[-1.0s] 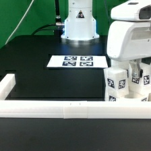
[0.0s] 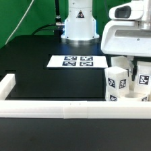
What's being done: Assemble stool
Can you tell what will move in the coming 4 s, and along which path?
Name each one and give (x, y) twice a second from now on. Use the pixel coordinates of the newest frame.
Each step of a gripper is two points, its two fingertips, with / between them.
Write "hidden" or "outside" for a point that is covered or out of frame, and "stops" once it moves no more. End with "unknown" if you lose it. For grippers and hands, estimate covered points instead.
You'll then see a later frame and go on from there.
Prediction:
white stool leg: (143, 79) (143, 80) (144, 81) (144, 82) (144, 81) (143, 81) (142, 80) stops
gripper: (137, 75)/outside (136, 74)/(150, 77) (138, 74)/(147, 78) (142, 74)/(147, 78) (144, 74)/(141, 78) (146, 74)/(140, 78) (145, 74)/(137, 77) (147, 65)/(134, 70) (148, 54)/(135, 58)

